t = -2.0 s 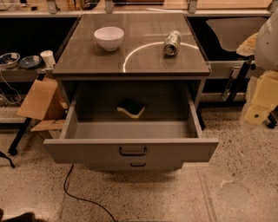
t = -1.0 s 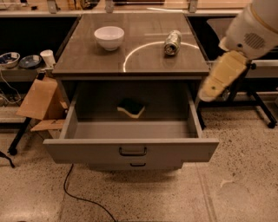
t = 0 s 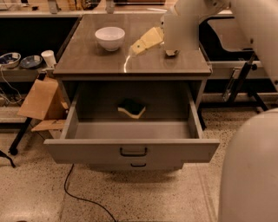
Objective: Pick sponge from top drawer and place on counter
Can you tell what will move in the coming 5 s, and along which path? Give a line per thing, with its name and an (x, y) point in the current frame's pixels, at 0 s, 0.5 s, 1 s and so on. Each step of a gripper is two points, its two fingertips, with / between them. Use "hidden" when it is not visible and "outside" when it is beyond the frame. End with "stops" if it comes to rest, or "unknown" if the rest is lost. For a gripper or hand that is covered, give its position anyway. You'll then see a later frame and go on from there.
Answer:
robot gripper with yellow fingers: (131, 54)/(175, 49) (115, 53)/(161, 63) (103, 59)/(154, 73) (102, 64)/(155, 75) (97, 79)/(155, 82) (89, 98)/(147, 94) (81, 108)/(134, 102) (81, 108)/(133, 104) (81, 108)/(132, 105) (88, 109)/(135, 106) (94, 111)/(139, 108)

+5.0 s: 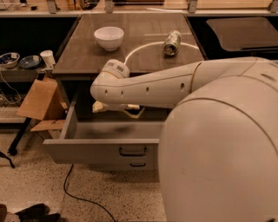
green and yellow sponge: (131, 108) (131, 108) (131, 108) (131, 108) (131, 108) (131, 108) (131, 107) (133, 108) (138, 109) hidden hidden
robot gripper with yellow fingers: (94, 111)/(139, 108) (98, 109)/(141, 108) (103, 108)/(143, 108) (107, 108)/(145, 108) (110, 109)/(147, 108) (114, 109)/(144, 108) (119, 108)/(142, 107) (120, 108)/(144, 107) (124, 108)/(149, 107) (129, 106)/(155, 105) (133, 88)/(160, 87)

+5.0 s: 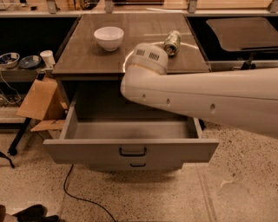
green and yellow sponge: hidden hidden (146, 39) (141, 32) (139, 24) (134, 27) (131, 33) (130, 34) hidden hidden hidden
robot gripper with yellow fingers: (133, 88)/(160, 87) (132, 62)/(159, 61) (129, 43)/(157, 41) (125, 36)/(153, 33) (123, 28)/(151, 24) (119, 32)/(146, 28) (116, 38)/(142, 33) (118, 37)/(144, 32) (124, 31)/(149, 26) (127, 32)/(151, 28) (131, 34)/(155, 30)

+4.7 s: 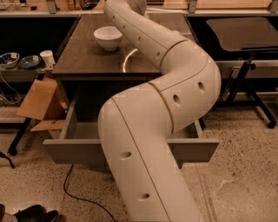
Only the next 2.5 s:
green soda can: (172, 43) (172, 43) hidden hidden hidden (182, 45)
robot gripper with yellow fingers: (128, 33)/(152, 29) (133, 35)/(156, 30) (143, 36)/(167, 32) (150, 33)/(178, 32) (146, 24)/(184, 27) (141, 14)/(189, 22)

